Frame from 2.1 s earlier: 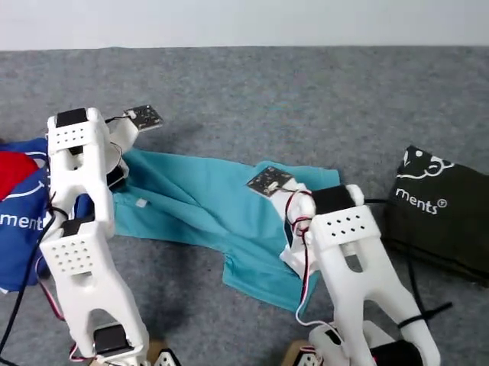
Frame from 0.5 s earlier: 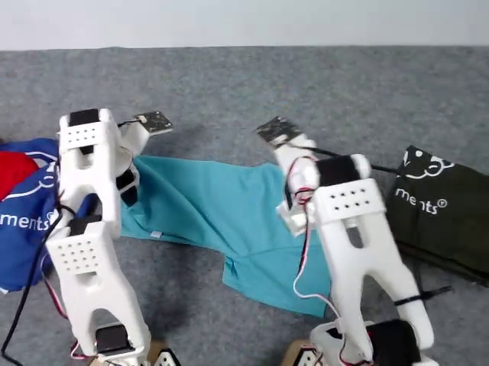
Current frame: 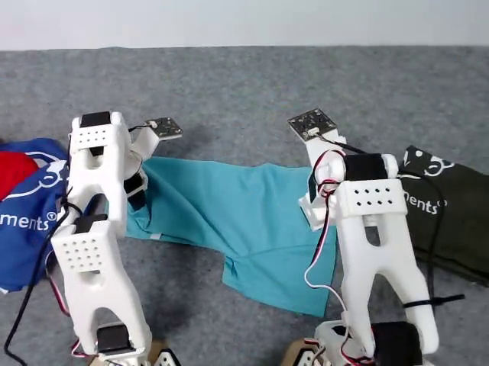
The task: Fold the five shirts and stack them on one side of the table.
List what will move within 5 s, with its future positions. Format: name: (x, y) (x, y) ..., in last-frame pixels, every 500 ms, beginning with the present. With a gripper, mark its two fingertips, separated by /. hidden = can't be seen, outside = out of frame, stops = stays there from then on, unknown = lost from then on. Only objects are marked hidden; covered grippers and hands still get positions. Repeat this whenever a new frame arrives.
left gripper: (141, 210)/(131, 210) (125, 208)/(119, 207) (133, 214)/(126, 212) (141, 220)/(132, 218) (124, 214)/(116, 213) (108, 209)/(99, 207) (112, 210)/(104, 209) (115, 212)/(109, 210) (119, 213)/(113, 212) (122, 198)/(114, 197) (124, 182)/(116, 181)
right gripper: (313, 226)/(320, 224) (313, 226)/(320, 224) (314, 227)/(321, 225) (315, 227)/(322, 225) (315, 227)/(322, 225) (315, 227)/(322, 225) (315, 227)/(322, 225) (315, 227)/(322, 225) (315, 227)/(322, 225) (312, 211)/(319, 208) (310, 194)/(317, 192)

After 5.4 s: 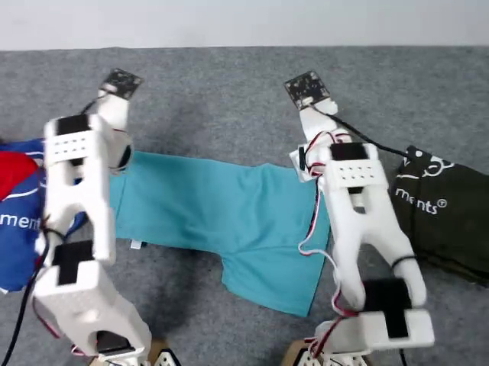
left gripper: (126, 169)/(117, 169) (136, 172)/(128, 172) (112, 149)/(105, 148) (106, 142)/(98, 141) (95, 147)/(87, 147) (117, 184)/(110, 183) (206, 244)/(201, 240) (247, 284)/(243, 276) (262, 297)/(255, 278) (266, 294)/(262, 284) (273, 276)/(270, 270)
right gripper: (308, 181)/(316, 178) (314, 183)/(321, 181) (309, 153)/(316, 150) (314, 151)/(322, 149) (329, 158)/(337, 156) (348, 197)/(357, 194) (356, 249)/(365, 247) (377, 269)/(386, 269) (381, 272)/(390, 272) stops

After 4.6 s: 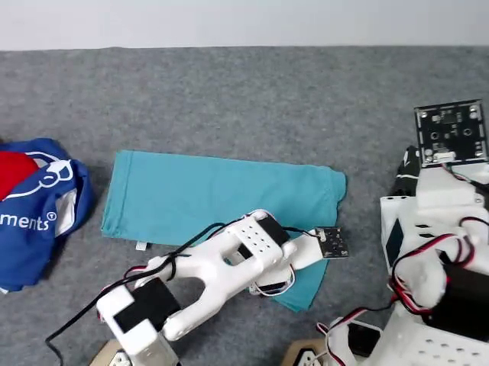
teal shirt: (233, 218) (230, 213) (225, 204) (222, 199) (222, 199) (222, 200) (222, 200) (221, 201) (209, 199) (214, 198) (235, 198)
left gripper: (267, 294)/(263, 285) (274, 272)/(271, 266) (264, 235)/(260, 230) (249, 202)/(244, 198) (237, 187)/(221, 178) (138, 169)/(112, 169) (133, 198)/(106, 194) (128, 206)/(118, 203) (109, 200)/(104, 198) (133, 180)/(127, 179) (204, 180)/(198, 177)

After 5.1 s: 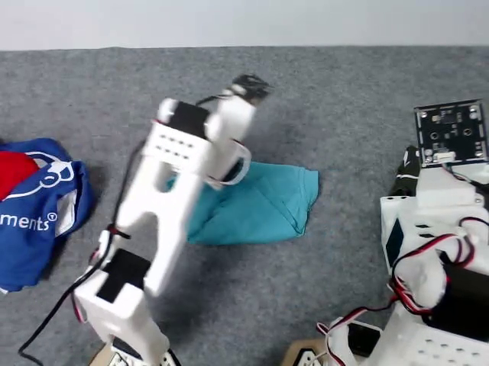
teal shirt: (241, 198) (252, 200) (252, 201) (252, 201) (252, 201) (252, 204) (252, 207) stops
left gripper: (225, 183)/(219, 179) (274, 194)/(268, 190) (296, 201)/(289, 196) (214, 173)/(206, 169) (131, 180)/(122, 179) (93, 196)/(85, 196) (88, 202)/(80, 203) (86, 203)/(78, 204) (86, 203)/(78, 204) (83, 203)/(75, 204) (71, 206)/(63, 207)
right gripper: (381, 272)/(390, 272) (381, 272)/(390, 272) (381, 272)/(390, 272) (374, 231)/(383, 232) (312, 194)/(320, 193) (271, 202)/(278, 199) (267, 236)/(274, 233) (262, 228)/(269, 225) (252, 256)/(258, 253) (241, 221)/(247, 218) (267, 192)/(274, 190)

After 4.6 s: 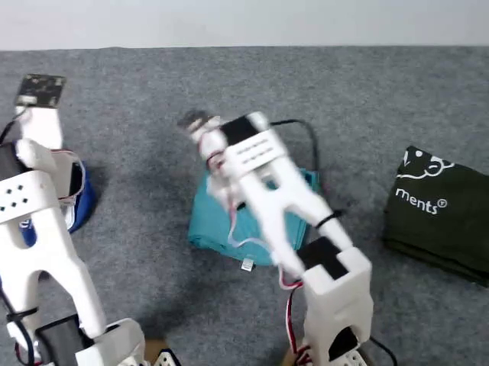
teal shirt: (251, 210) (251, 210) (252, 210) (252, 210) (252, 210) (252, 210) (252, 210) (253, 209) (258, 205) (262, 201) (262, 202)
left gripper: (83, 204)/(75, 204) (68, 207)/(60, 208) (65, 207)/(57, 209) (65, 207)/(58, 209) (68, 206)/(60, 207) (71, 206)/(63, 207) (74, 206)/(66, 207) (76, 206)/(69, 207) (76, 206)/(69, 207) (76, 206)/(69, 207) (59, 210)/(51, 212)
right gripper: (239, 210)/(245, 207) (274, 188)/(281, 186) (294, 188)/(300, 186) (301, 178)/(309, 175) (305, 176)/(315, 173) (303, 178)/(313, 174) (302, 179)/(310, 176) (301, 179)/(309, 177) (306, 173)/(313, 171) (310, 167)/(316, 165) (261, 192)/(268, 190)

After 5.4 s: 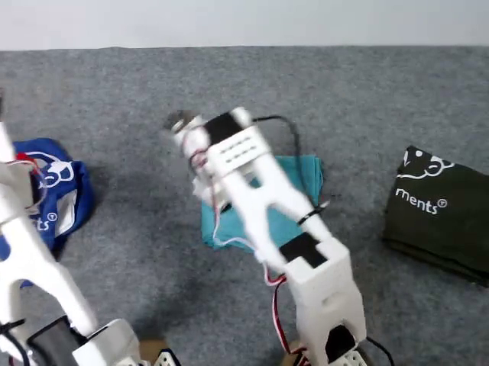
teal shirt: (262, 202) (261, 203) (261, 204) (261, 204) (261, 204) (261, 204) (262, 201) (264, 189) (266, 165) (269, 158) (269, 158)
left gripper: (45, 213)/(37, 216) (34, 218)/(26, 220) (33, 219)/(26, 222) (36, 224)/(29, 227) (54, 223)/(46, 225) (59, 225)/(51, 227) stops
right gripper: (222, 213)/(228, 209) (216, 242)/(222, 238) (222, 208)/(229, 204) (270, 196)/(285, 193) (278, 198)/(304, 196) (284, 198)/(316, 201) (286, 194)/(309, 194) (289, 176)/(302, 173) (290, 151)/(299, 145) (288, 133)/(301, 128) (287, 135)/(300, 134)

